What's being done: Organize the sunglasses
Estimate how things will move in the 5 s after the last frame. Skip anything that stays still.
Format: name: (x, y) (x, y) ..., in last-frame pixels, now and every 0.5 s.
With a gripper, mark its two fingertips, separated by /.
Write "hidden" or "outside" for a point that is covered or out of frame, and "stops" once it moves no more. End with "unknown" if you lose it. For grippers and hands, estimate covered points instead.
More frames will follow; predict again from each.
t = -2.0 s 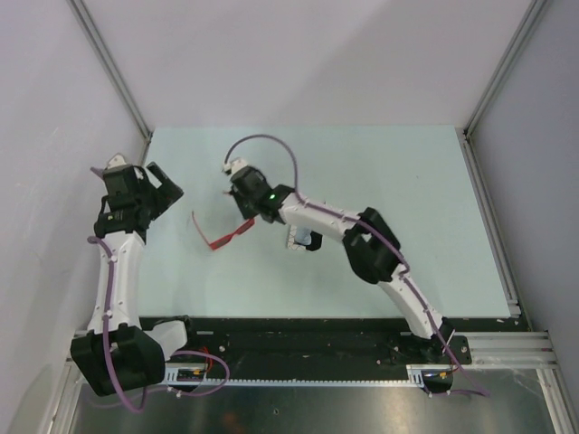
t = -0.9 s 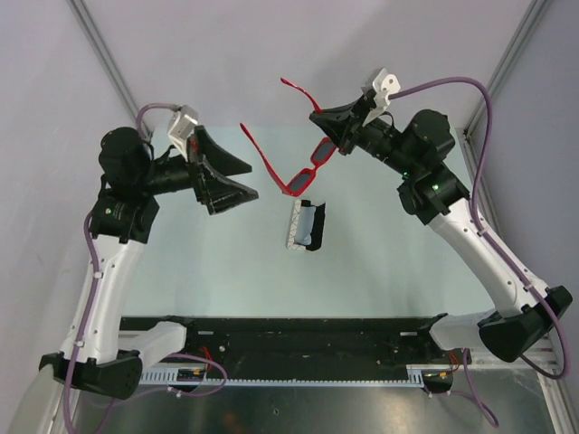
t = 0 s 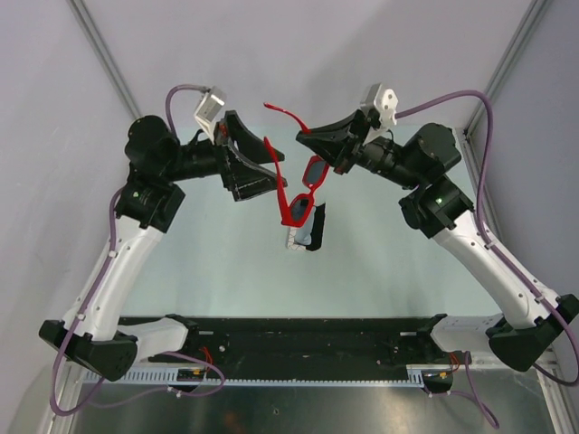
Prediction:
red sunglasses: (298, 178) (299, 175) (299, 176) (295, 181) (291, 186) (289, 192) (287, 198) (291, 199) (304, 196) stops
robot's left gripper: (285, 156)/(288, 179) (272, 159)/(278, 180) (271, 166)/(270, 197) (282, 159)/(279, 188) (291, 163)/(288, 189) (298, 168)/(294, 192) (300, 171)/(295, 195) (286, 162)/(284, 181) (291, 185)/(287, 196) (298, 197)/(296, 202) (300, 203)/(297, 207)
robot's right gripper: (299, 132)/(299, 132) (303, 128)/(303, 128) (303, 128)/(303, 128) (296, 134)/(296, 134) (288, 138)/(288, 138) (281, 145)/(281, 145) (277, 146)/(277, 146) (288, 147)/(288, 147) (300, 144)/(300, 144) stops

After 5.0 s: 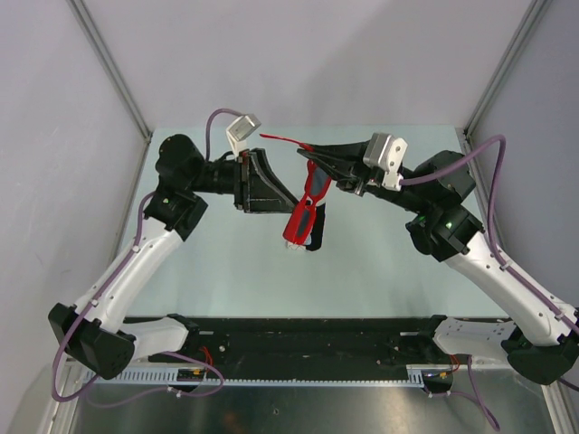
red sunglasses: (304, 196) (303, 197) (302, 200) (306, 198) (320, 178) (322, 160) (321, 168) (320, 165) (318, 165) (315, 166) (310, 166)
robot's left gripper: (300, 204)/(297, 208) (299, 209)/(298, 210) (298, 212)/(298, 213) (299, 211)/(299, 211) (311, 189)/(311, 189) (315, 170)/(315, 170) (320, 183)/(320, 183) (317, 178)/(317, 178) (315, 179)/(315, 179) stops
robot's right gripper: (300, 144)/(300, 144) (298, 146)/(298, 146) (293, 149)/(293, 149) (288, 159)/(298, 136) (306, 162)/(332, 121) (349, 98)/(355, 93) (305, 119)/(307, 117) (320, 140)/(328, 133) (328, 153)/(336, 146) (320, 168)/(326, 160) (315, 170)/(318, 166)

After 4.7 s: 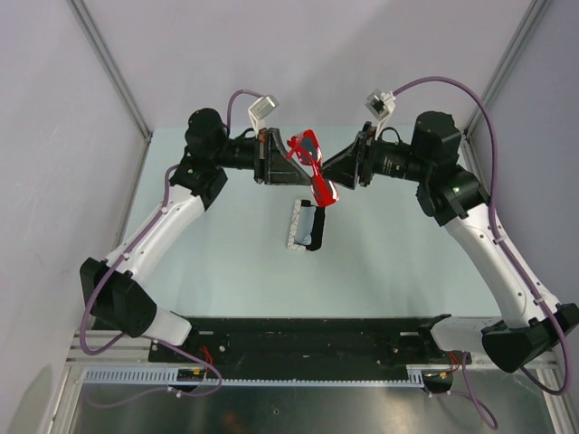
red sunglasses: (315, 166) (306, 165) (306, 166) (307, 166) (306, 167) (303, 166) (298, 164) (293, 163) (292, 163) (299, 159) (319, 159)
robot's left gripper: (311, 180)/(311, 180) (310, 180)/(310, 180) (304, 166)/(301, 174) (266, 126)/(272, 138) (279, 127)/(285, 150) (293, 145)/(299, 166) (297, 152)/(304, 170) (292, 152)/(302, 169) (293, 156)/(303, 173) (291, 153)/(301, 169) (281, 145)/(295, 156)
robot's right gripper: (318, 171)/(323, 164) (315, 169)/(315, 169) (316, 168)/(316, 168) (318, 170)/(318, 170) (317, 169)/(317, 169) (314, 165)/(314, 165) (296, 166)/(296, 166) (300, 161)/(300, 161) (296, 165)/(296, 165) (301, 162)/(301, 162) (314, 160)/(314, 160)

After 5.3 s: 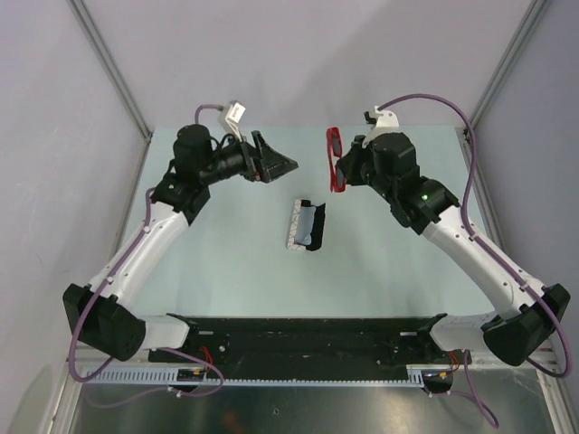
red sunglasses: (336, 159) (352, 175) (353, 178) (353, 180) (353, 182) (355, 182) (356, 182) (370, 174) (382, 174) stops
robot's left gripper: (278, 159)/(296, 163) (277, 208)/(298, 206) (276, 239)/(297, 236) (280, 236)/(301, 237) (287, 236)/(298, 239) (289, 234)/(295, 237) (285, 224)/(297, 233) (298, 204)/(315, 216) (326, 226)/(337, 237) (327, 235)/(328, 235) (327, 238)/(327, 238)
robot's right gripper: (340, 162)/(340, 162) (359, 177)/(359, 177) (357, 180)/(357, 180) (358, 181)/(358, 181) (359, 184)/(359, 184) (359, 183)/(359, 183) (360, 183)/(360, 183) (373, 176)/(373, 176) (387, 175)/(387, 175) stops

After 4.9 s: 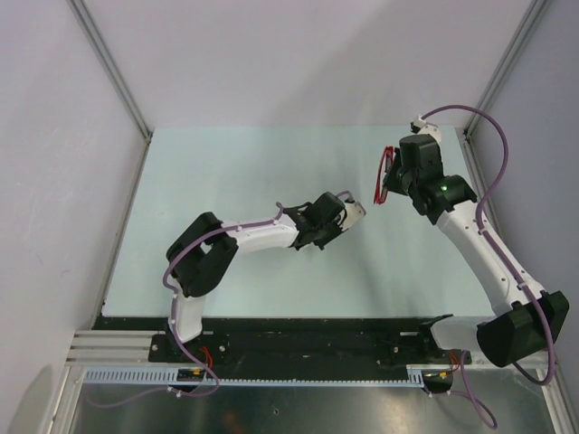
red sunglasses: (385, 175) (385, 178) (383, 178) (383, 178) (385, 180) (394, 190) (417, 194) (418, 203) stops
open glasses case: hidden (313, 237) (317, 244) (319, 248) (319, 248) (319, 248) (319, 248) (319, 248) (319, 248) (319, 248) (325, 247)
robot's left gripper: (327, 236)/(327, 236) (330, 245)/(330, 245) (325, 257)/(326, 261) (319, 236)/(329, 264) (301, 210)/(326, 230) (281, 249)/(306, 234) (301, 287)/(317, 260) (307, 279)/(320, 257) (315, 269)/(324, 253) (316, 268)/(322, 258) (316, 261)/(317, 258)
robot's right gripper: (389, 177)/(389, 177) (390, 180)/(390, 180) (389, 180)/(389, 180) (388, 180)/(388, 180) (389, 182)/(389, 182) (397, 194)/(397, 194) (421, 197)/(421, 197) (422, 206)/(422, 206) stops

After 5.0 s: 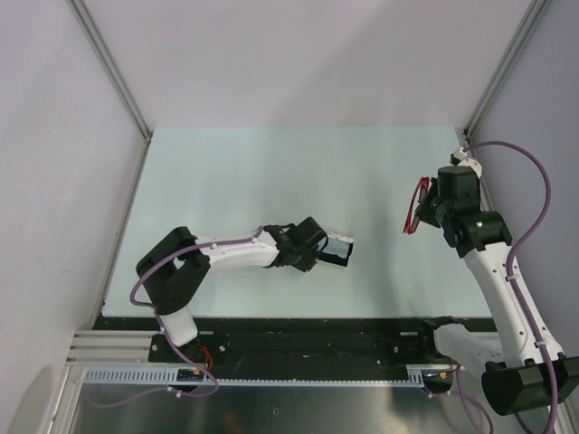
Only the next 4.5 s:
red sunglasses: (417, 205) (412, 208) (395, 216) (356, 238) (341, 246) (325, 248) (317, 245) (321, 251) stops
robot's left gripper: (315, 260)/(316, 258) (315, 254)/(315, 254) (309, 247)/(309, 247) (299, 243)/(301, 243) (287, 235)/(303, 234) (270, 231)/(286, 227) (248, 232)/(263, 226) stops
robot's right gripper: (422, 207)/(422, 207) (419, 209)/(419, 209) (403, 215)/(403, 215) (359, 237)/(359, 237) (344, 243)/(344, 243) (329, 242)/(329, 242) (315, 238)/(315, 238) (323, 244)/(323, 244) stops

